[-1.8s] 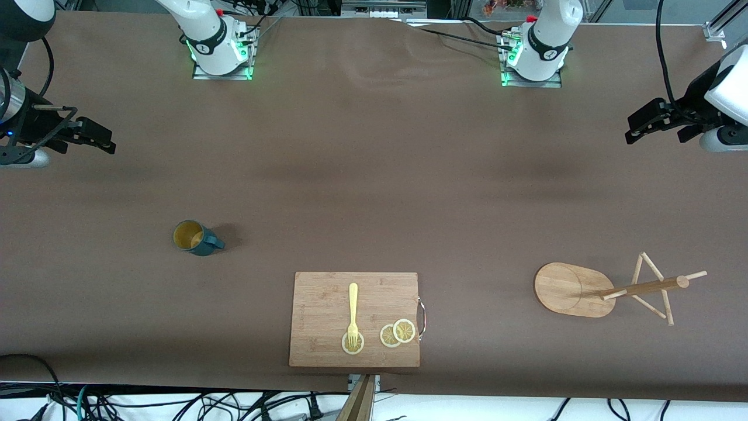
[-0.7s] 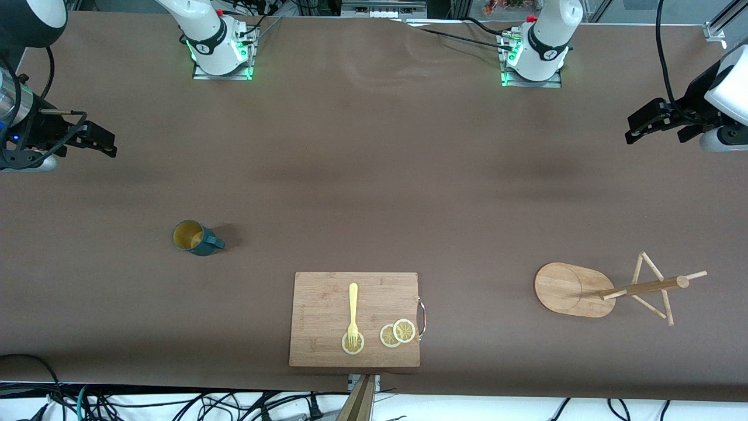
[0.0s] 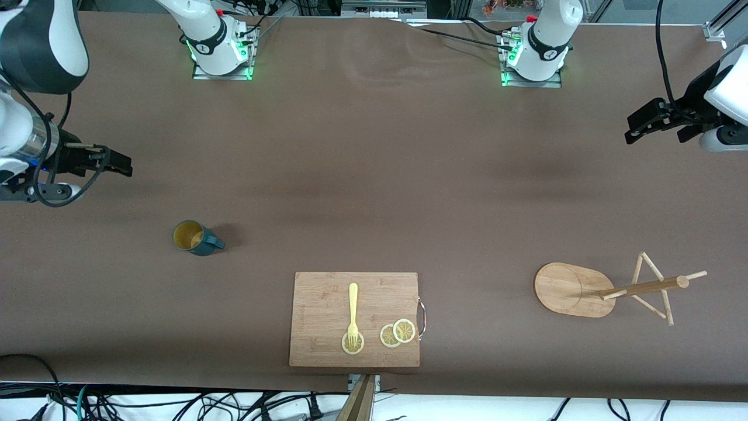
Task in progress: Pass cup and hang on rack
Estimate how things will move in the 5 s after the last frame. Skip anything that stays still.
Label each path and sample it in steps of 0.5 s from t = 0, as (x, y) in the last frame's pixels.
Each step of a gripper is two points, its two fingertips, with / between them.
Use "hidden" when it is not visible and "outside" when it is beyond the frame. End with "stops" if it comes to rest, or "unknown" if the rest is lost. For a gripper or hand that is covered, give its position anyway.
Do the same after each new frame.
teal cup with yellow interior: (196, 239) (196, 239) (196, 239) (198, 239) (198, 239) (212, 233) (286, 207) (358, 180) (376, 172) stops
robot's left gripper: (629, 138)/(677, 137) (629, 138)/(677, 137) (629, 138)/(677, 137) (629, 138)/(677, 137) (628, 138)/(676, 137) (629, 139)/(677, 137) (625, 142)/(672, 138) (610, 146)/(656, 142) (581, 153)/(625, 151) (542, 167)/(582, 172) (496, 175)/(525, 188)
robot's right gripper: (86, 172)/(128, 172) (98, 214)/(139, 214) (133, 224)/(167, 229) (158, 232)/(182, 237) (174, 231)/(180, 232) (178, 234)/(179, 234) (258, 211)/(260, 211) (350, 172)/(352, 172) (362, 167)/(367, 167) (334, 165)/(362, 163) (213, 177)/(254, 174)

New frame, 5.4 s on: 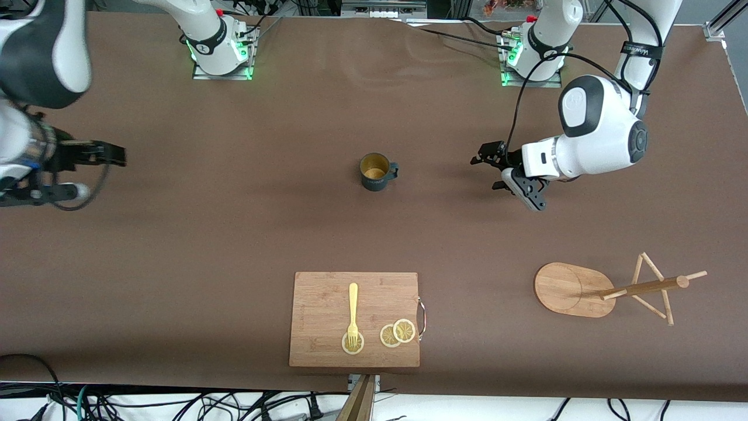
teal cup with yellow interior: (376, 172) (376, 172) (376, 172) (376, 172) (376, 172) (375, 172) (375, 172) (375, 173) (380, 179) (424, 193) (493, 191)
robot's left gripper: (473, 161)/(492, 184) (473, 162)/(479, 194) (450, 163)/(448, 194) (425, 156)/(422, 184) (397, 148)/(395, 177) (389, 149)/(387, 178) (390, 156)/(388, 184) (388, 169)/(388, 184) (389, 177)/(389, 184) (434, 194)/(435, 201) (516, 190)/(517, 198)
robot's right gripper: (75, 165)/(120, 161) (63, 175)/(109, 169) (32, 169)/(78, 166) (60, 145)/(102, 144) (67, 149)/(112, 146) (78, 151)/(124, 146) stops

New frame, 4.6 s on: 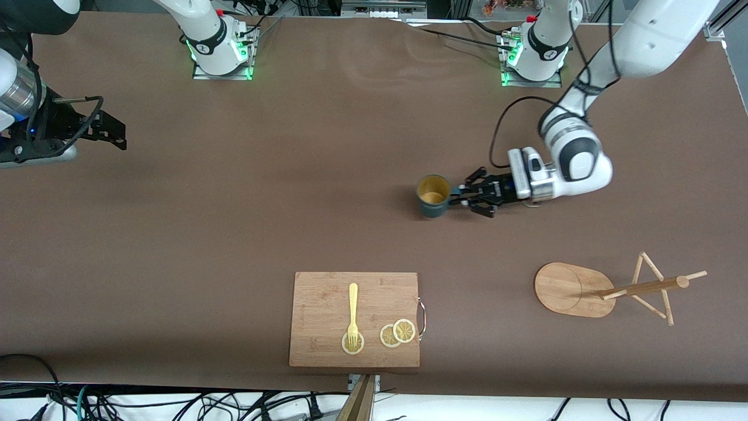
teal cup with yellow interior: (435, 195) (505, 190) (549, 178) (583, 179) (599, 194) (636, 228) (645, 238) (646, 245) (646, 252) (641, 258) (636, 262)
robot's left gripper: (449, 196)/(450, 203) (528, 187)/(530, 195) (564, 171)/(564, 179) (597, 172)/(594, 179) (613, 185)/(608, 190) (649, 216)/(641, 218) (658, 225)/(649, 226) (657, 232)/(648, 232) (658, 239)/(649, 239) (658, 245)/(649, 245) (671, 246)/(644, 247)

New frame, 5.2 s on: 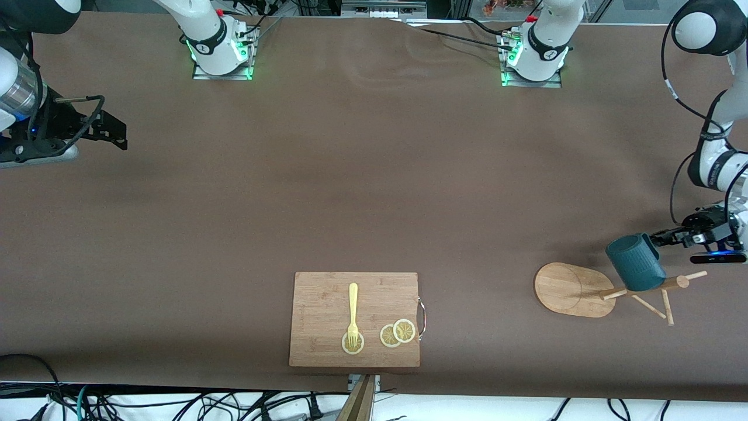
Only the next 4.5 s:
robot's left gripper: (683, 243)/(649, 245) (701, 209)/(673, 220) (738, 188)/(720, 208) (726, 163)/(725, 193) (685, 104)/(721, 132) (634, 79)/(686, 88) (635, 109)/(684, 112) (637, 116)/(686, 121) (627, 114)/(675, 120) (625, 115)/(673, 121)
robot's right gripper: (76, 151)/(123, 146) (76, 151)/(123, 146) (76, 151)/(123, 146) (76, 151)/(123, 146) (76, 151)/(123, 146) (76, 151)/(123, 146) (76, 153)/(123, 147) (73, 163)/(120, 159) (75, 164)/(120, 165) (52, 146)/(97, 149)

